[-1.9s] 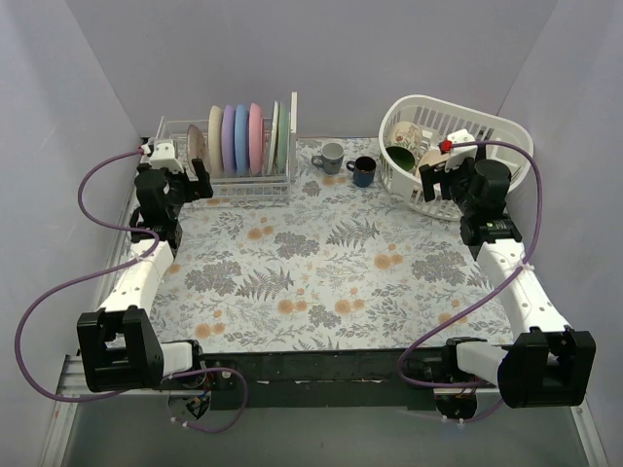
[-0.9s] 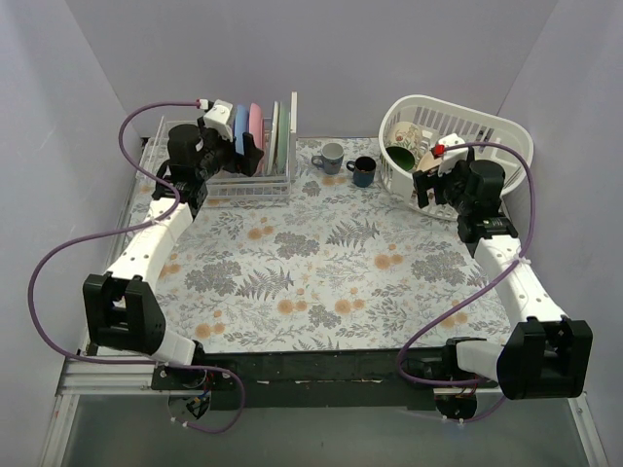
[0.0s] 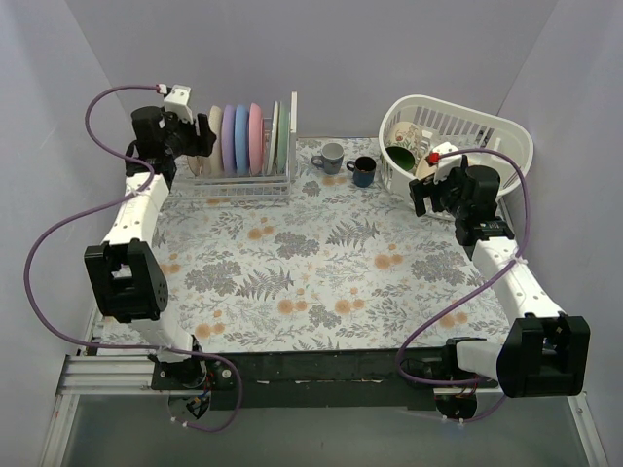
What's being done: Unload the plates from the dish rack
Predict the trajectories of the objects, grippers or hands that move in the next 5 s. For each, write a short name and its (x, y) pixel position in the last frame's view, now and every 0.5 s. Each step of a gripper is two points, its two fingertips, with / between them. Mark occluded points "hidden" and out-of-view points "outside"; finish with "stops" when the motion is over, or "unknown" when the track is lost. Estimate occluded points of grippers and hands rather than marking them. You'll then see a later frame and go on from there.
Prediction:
cream plate: (215, 141) (215, 141) (215, 141) (215, 141) (217, 140) (216, 132) (212, 126) (206, 121) (207, 105) (269, 152) (319, 207)
robot's left gripper: (195, 131)/(215, 136) (197, 135)/(212, 138) (205, 137)/(216, 140) (212, 139)/(218, 140) (218, 143)/(220, 143) (217, 138)/(218, 138) (210, 127)/(212, 128) (208, 124)/(209, 124) (207, 113)/(208, 113) (287, 181)/(289, 183) (328, 247)/(329, 250)

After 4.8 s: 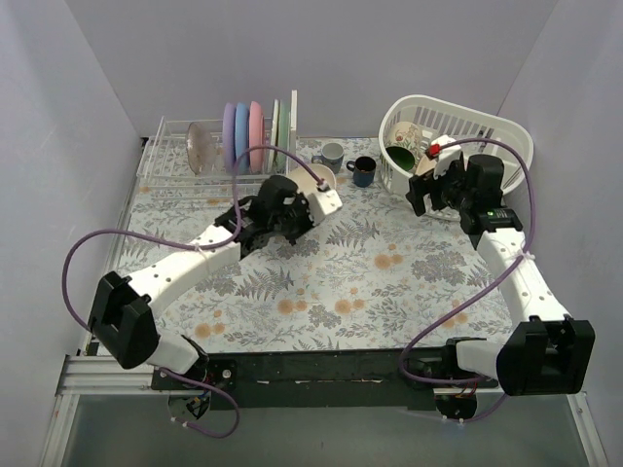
cream plate: (308, 193) (344, 236) (373, 257) (390, 261) stops
robot's left gripper: (313, 224)/(314, 227) (347, 275)/(347, 278) (378, 289)/(377, 292) (384, 294)/(383, 297) (388, 284)/(384, 301) (388, 263)/(388, 294) (304, 161)/(330, 182) (218, 127)/(248, 135) (201, 137)/(225, 141) (208, 135)/(229, 139) (215, 142)/(232, 144)
robot's right gripper: (408, 194)/(436, 178) (418, 213)/(449, 199) (437, 209)/(470, 202) (435, 211)/(468, 203) (433, 211)/(466, 203) (432, 214)/(464, 206) (429, 216)/(461, 208) (425, 219)/(455, 211) (422, 220)/(451, 211) stops

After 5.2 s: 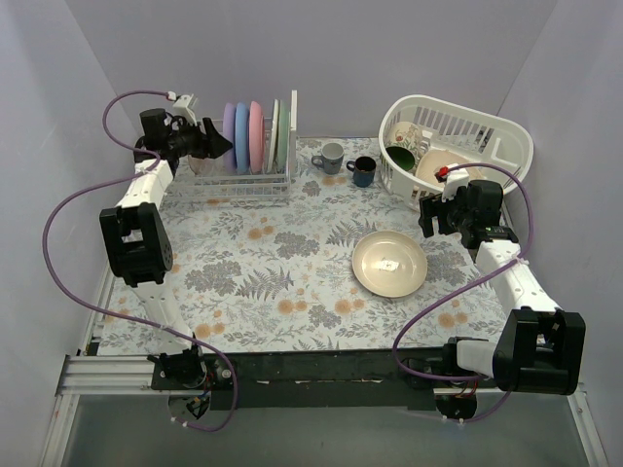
purple plate: (229, 140) (229, 139) (229, 138) (227, 136) (226, 129) (221, 107) (246, 104) (313, 168) (349, 228) (377, 243) (393, 257)
robot's left gripper: (219, 142)/(233, 144) (233, 144)/(237, 145) (234, 144)/(236, 144) (232, 141)/(235, 141) (232, 133)/(234, 134) (228, 125)/(231, 125) (239, 124)/(242, 126) (317, 207)/(318, 211) (347, 257)/(347, 261) (370, 269)/(369, 273) (385, 281)/(384, 285)
robot's right gripper: (421, 220)/(449, 211) (421, 220)/(449, 211) (421, 220)/(449, 211) (421, 220)/(449, 211) (420, 220)/(448, 211) (419, 221)/(447, 211) (419, 221)/(447, 211) (423, 218)/(452, 209) (452, 214)/(485, 211) stops

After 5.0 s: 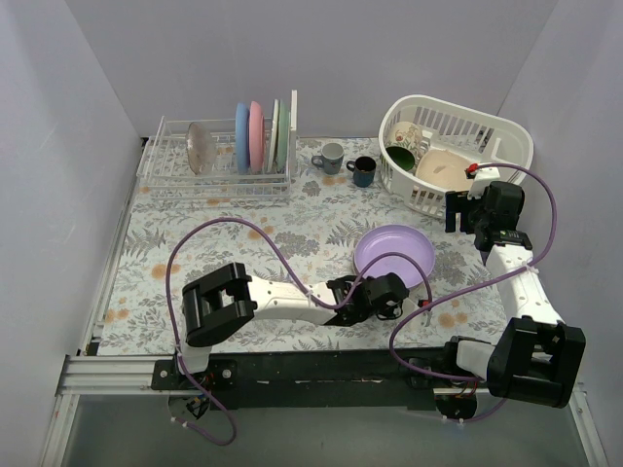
robot's left gripper: (385, 282)/(384, 286) (382, 285)/(381, 289) (379, 286)/(376, 295) (379, 279)/(374, 297) (390, 245)/(391, 279) (288, 147)/(316, 166) (221, 129)/(251, 133) (225, 135)/(250, 139) (219, 135)/(241, 137) (232, 142)/(245, 143) (247, 144)/(249, 144)
robot's right gripper: (450, 216)/(482, 213) (448, 217)/(481, 213) (448, 217)/(480, 213) (447, 217)/(479, 213) (445, 217)/(477, 213) (443, 219)/(474, 215) (442, 219)/(473, 215) stops

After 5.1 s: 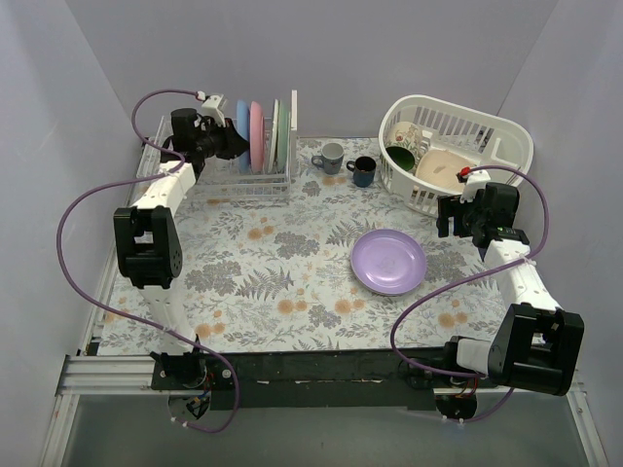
blue plate: (243, 138) (240, 131) (256, 129) (286, 130) (317, 139) (347, 216) (376, 253) (390, 253) (391, 254) (389, 256) (388, 260)
robot's left gripper: (247, 144)/(249, 144) (243, 137)/(245, 138) (217, 129)/(219, 129) (220, 115)/(223, 116) (313, 174)/(315, 178) (342, 247)/(342, 251) (364, 278)/(363, 282) (377, 277)/(376, 281) (377, 277)/(376, 281) (374, 279)/(373, 283) (376, 276)/(372, 285)
robot's right gripper: (439, 222)/(469, 218) (438, 223)/(468, 219) (437, 223)/(467, 219) (437, 224)/(466, 219) (440, 224)/(469, 220) (451, 218)/(483, 216) (459, 217)/(492, 216) stops

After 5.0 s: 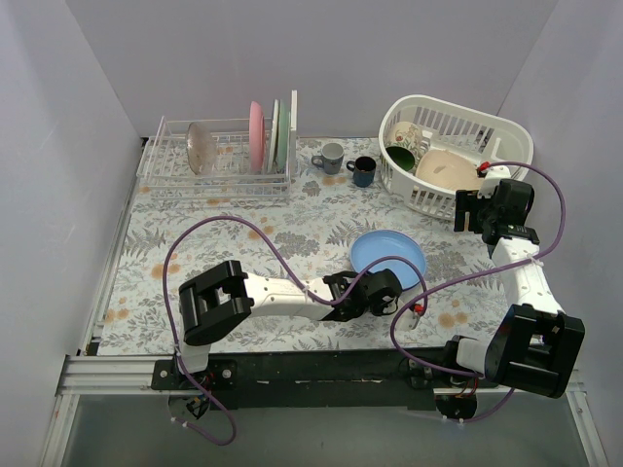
pink plate: (256, 138) (256, 138) (256, 138) (256, 138) (256, 138) (256, 138) (257, 137) (258, 136) (246, 126) (225, 110) (261, 95)
robot's left gripper: (376, 276)/(372, 285) (377, 271)/(370, 288) (378, 242)/(374, 273) (267, 135)/(299, 157) (229, 122)/(259, 131) (247, 131)/(262, 135) (255, 135)/(261, 137) (258, 138)/(261, 138) (243, 127)/(245, 127) (226, 111)/(228, 111) (314, 154)/(316, 157)

